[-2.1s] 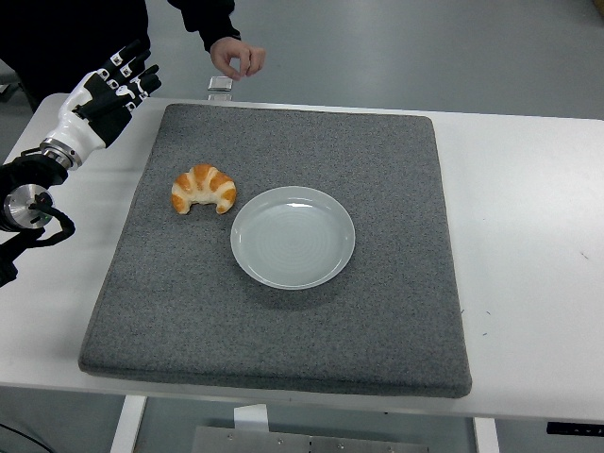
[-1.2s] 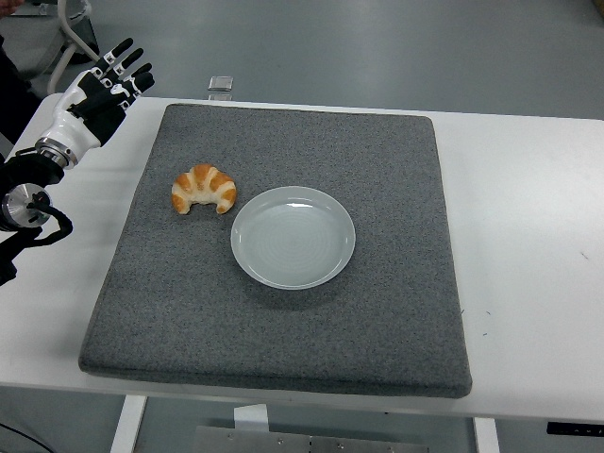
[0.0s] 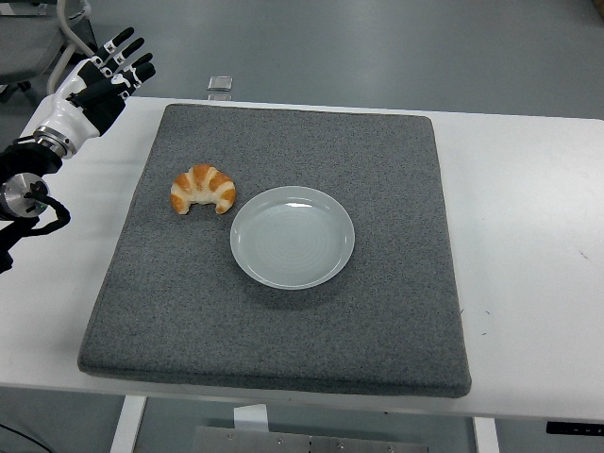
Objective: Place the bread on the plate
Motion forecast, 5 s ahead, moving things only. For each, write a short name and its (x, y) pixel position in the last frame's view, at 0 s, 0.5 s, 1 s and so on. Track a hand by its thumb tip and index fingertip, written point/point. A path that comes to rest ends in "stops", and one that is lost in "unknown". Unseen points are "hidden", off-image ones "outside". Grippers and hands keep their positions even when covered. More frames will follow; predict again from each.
croissant bread: (204, 189) (204, 189) (204, 189) (204, 189) (204, 188) (206, 186) (209, 184) (210, 180) (207, 173) (139, 136) (160, 83)
black and white robot hand (left): (153, 68)/(132, 29) (145, 41)/(121, 1) (161, 179)/(185, 104) (182, 195)/(205, 123) (206, 207)/(223, 140) (211, 205)/(227, 144) (220, 202)/(233, 168) (219, 194)/(235, 167) (216, 186)/(231, 159) (151, 151)/(165, 121) (173, 100)/(189, 67)

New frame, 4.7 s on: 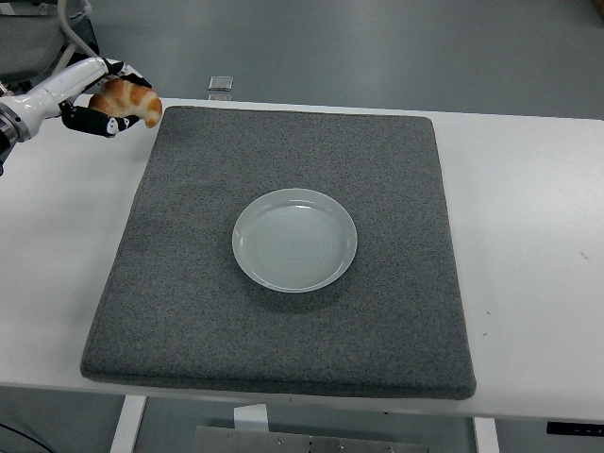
croissant bread: (126, 103) (183, 70) (253, 123) (308, 179) (305, 225) (298, 233) (295, 233) (295, 228) (296, 221) stops
black and white robot hand (left): (139, 118)/(152, 88) (196, 88)/(214, 54) (262, 139)/(288, 112) (314, 193)/(344, 171) (310, 236)/(339, 217) (304, 244)/(330, 224) (302, 245)/(327, 221) (302, 244)/(328, 209) (302, 237)/(329, 184) (307, 206)/(327, 132) (265, 123)/(264, 57)

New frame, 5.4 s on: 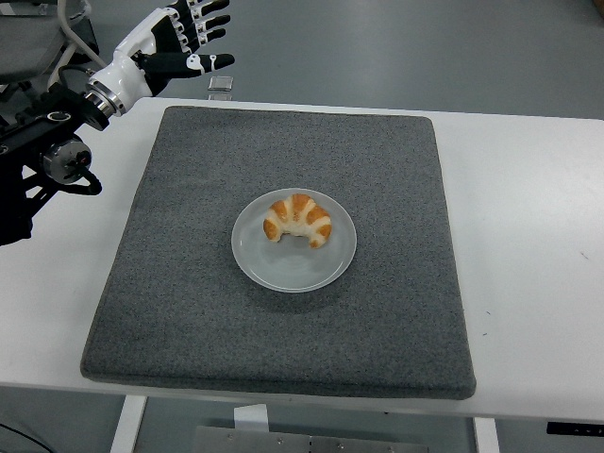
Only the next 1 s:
black and white robot hand (left): (233, 59)/(215, 0) (171, 38)/(150, 0) (155, 45)/(133, 3)

